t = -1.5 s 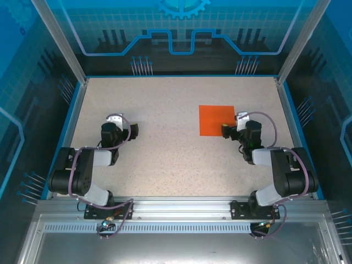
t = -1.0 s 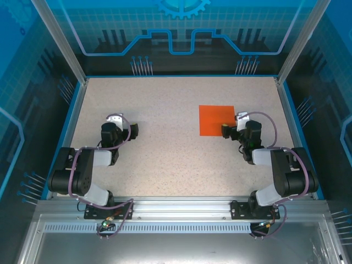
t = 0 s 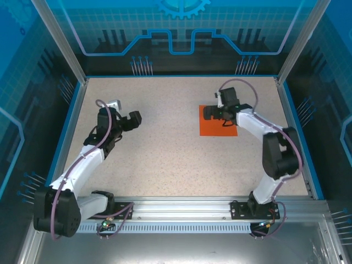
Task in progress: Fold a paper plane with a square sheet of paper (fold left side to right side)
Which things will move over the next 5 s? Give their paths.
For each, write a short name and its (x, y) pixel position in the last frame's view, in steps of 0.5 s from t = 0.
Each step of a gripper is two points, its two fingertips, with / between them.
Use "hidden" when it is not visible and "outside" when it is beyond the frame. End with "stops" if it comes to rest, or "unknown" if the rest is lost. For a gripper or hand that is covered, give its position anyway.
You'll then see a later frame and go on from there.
orange square paper sheet: (218, 120) (212, 126) (206, 131) (202, 136) (198, 140) (194, 143) (192, 141) (191, 140) (189, 134) (188, 110) (185, 102)
robot's left gripper: (119, 119)/(136, 114) (123, 129)/(140, 124) (123, 131)/(140, 125) (131, 133)/(146, 127) (170, 134)/(179, 131) (177, 142)/(183, 140) (178, 144)/(182, 143) (178, 143)/(183, 141) (165, 127)/(172, 124) (164, 114)/(170, 110) (176, 112)/(179, 109)
robot's right gripper: (208, 113)/(225, 112) (206, 123)/(223, 123) (198, 132)/(216, 132) (182, 146)/(200, 143) (194, 142)/(212, 143) (197, 147)/(216, 148) (192, 147)/(210, 148) (190, 147)/(199, 147) (192, 140)/(195, 141) (191, 117)/(192, 118) (188, 107)/(189, 108)

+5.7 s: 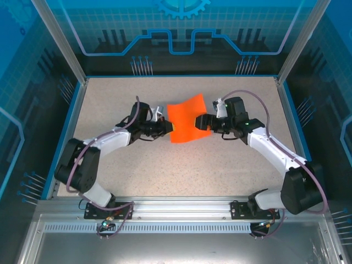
orange square paper sheet: (188, 119) (185, 129) (181, 139) (184, 138) (187, 138) (188, 137) stops
robot's left gripper: (175, 129)/(175, 129) (167, 142)/(167, 142) (167, 141)/(171, 139) (180, 138)/(186, 135) (181, 139)/(184, 138) (181, 140)/(184, 138) (180, 140)/(184, 138) (175, 140)/(182, 137) (178, 140)/(184, 138) stops
robot's right gripper: (196, 123)/(208, 125) (197, 141)/(201, 141) (194, 144)/(197, 145) (193, 144)/(195, 144) (190, 132)/(196, 134) (186, 131)/(191, 133) (188, 134)/(188, 134) (193, 138)/(193, 138) (194, 137)/(195, 137) (198, 132)/(203, 133) (205, 135)/(212, 137)

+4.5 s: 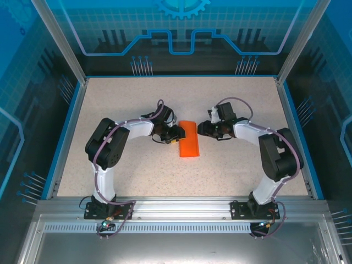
robot's right gripper: (198, 131)/(204, 133) (205, 135)/(212, 137) (205, 135)/(212, 137) (205, 135)/(212, 137) (205, 136)/(212, 138) (205, 135)/(211, 137) (204, 135)/(210, 137) (203, 135)/(209, 137) (202, 135)/(208, 137) (201, 136)/(207, 137) (200, 137)/(204, 138)

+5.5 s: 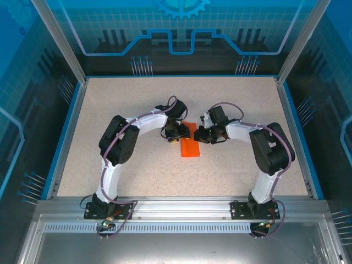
robot's left gripper: (177, 141)/(186, 139) (177, 141)/(187, 139) (183, 137)/(187, 136) (188, 140)/(190, 139) (182, 142)/(184, 141) (173, 138)/(175, 137) (187, 139)/(189, 139) (185, 145)/(187, 144) (185, 145)/(187, 144) (184, 147)/(187, 146) (185, 159)/(187, 159)
robot's right gripper: (194, 139)/(195, 139) (194, 142)/(196, 142) (194, 142)/(196, 142) (194, 142)/(196, 142) (194, 142)/(196, 142) (194, 142)/(196, 142) (194, 142)/(196, 142) (194, 142)/(196, 142) (189, 131)/(191, 131) (190, 133)/(191, 134) (190, 135)/(191, 135)

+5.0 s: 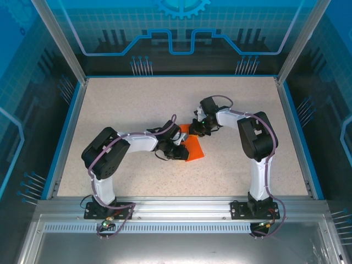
robot's left gripper: (185, 159)/(187, 159) (184, 166)/(186, 167) (188, 148)/(190, 148) (187, 151)/(190, 151) (187, 151)/(189, 151) (185, 150)/(188, 150) (182, 142)/(186, 141) (180, 139)/(183, 139) (168, 124)/(171, 123) (177, 129)/(180, 128) (177, 126)/(180, 125)
robot's right gripper: (190, 135)/(191, 135) (190, 135)/(191, 135) (189, 134)/(191, 135) (188, 131)/(193, 133) (196, 147)/(198, 147) (194, 152)/(195, 153) stops

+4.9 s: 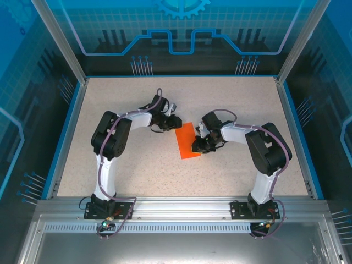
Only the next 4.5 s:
orange square paper sheet: (188, 141) (183, 146) (183, 146) (183, 146) (183, 146) (183, 146) (183, 146) (183, 146) (185, 144) (188, 142)
robot's left gripper: (178, 127)/(181, 126) (172, 123)/(176, 121) (168, 131)/(172, 130) (175, 147)/(179, 146) (174, 148)/(178, 147) (174, 148)/(178, 147) (174, 148)/(178, 147) (169, 141)/(176, 140) (174, 143)/(182, 146) (182, 147)/(191, 152)
robot's right gripper: (194, 152)/(195, 153) (189, 157)/(191, 157) (190, 148)/(198, 148) (192, 145)/(203, 146) (190, 147)/(198, 148) (189, 149)/(197, 152) (186, 150)/(193, 153) (185, 147)/(191, 150) (190, 141)/(191, 142) (193, 137)/(193, 137)

